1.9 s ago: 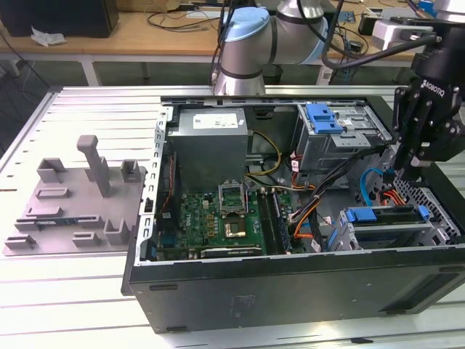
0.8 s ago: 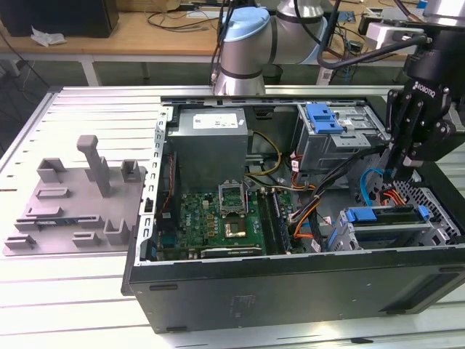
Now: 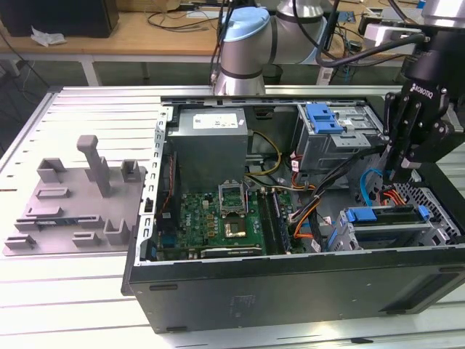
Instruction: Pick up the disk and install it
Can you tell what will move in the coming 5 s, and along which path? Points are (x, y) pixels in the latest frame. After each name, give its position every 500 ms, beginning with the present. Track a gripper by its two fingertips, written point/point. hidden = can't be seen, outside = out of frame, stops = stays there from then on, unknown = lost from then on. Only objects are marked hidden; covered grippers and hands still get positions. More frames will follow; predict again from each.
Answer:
gripper: (390, 172)/(398, 180) (386, 170)/(393, 178) (385, 170)/(392, 178) (386, 171)/(393, 178) (386, 171)/(393, 178) (386, 171)/(392, 178) (388, 174)/(390, 176) (387, 174)/(390, 176) (386, 176)/(388, 178) (383, 177)/(385, 179) (382, 178)/(384, 180)

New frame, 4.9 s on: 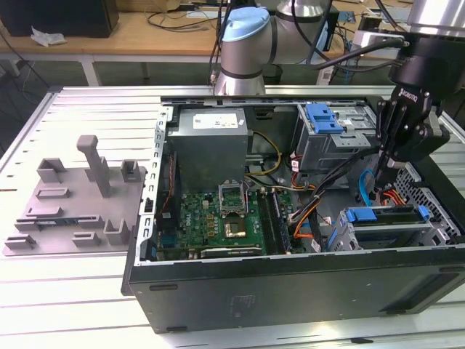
gripper: (383, 178)/(385, 180) (381, 177)/(385, 183) (381, 178)/(385, 183) (383, 178)/(387, 183) (382, 178)/(386, 183) (382, 179)/(385, 182) (383, 179)/(384, 182) (383, 179)/(384, 182) (386, 185)/(387, 187) stops

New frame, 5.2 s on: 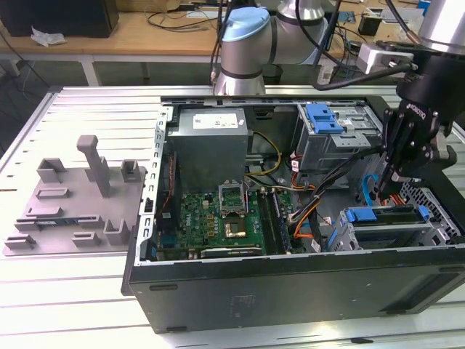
gripper: (387, 189)/(389, 191) (388, 190)/(389, 193) (388, 190)/(390, 193) (390, 191)/(391, 194) (391, 192)/(393, 195) (393, 193)/(395, 196) (396, 195)/(397, 199) (394, 196)/(396, 199) (396, 197)/(398, 201) stops

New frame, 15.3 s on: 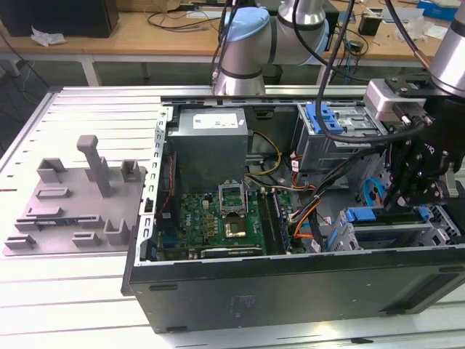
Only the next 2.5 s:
gripper: (391, 203)/(394, 209) (398, 193)/(402, 201) (404, 185)/(409, 193) (398, 188)/(399, 190) (383, 189)/(383, 190) (381, 189)/(381, 190)

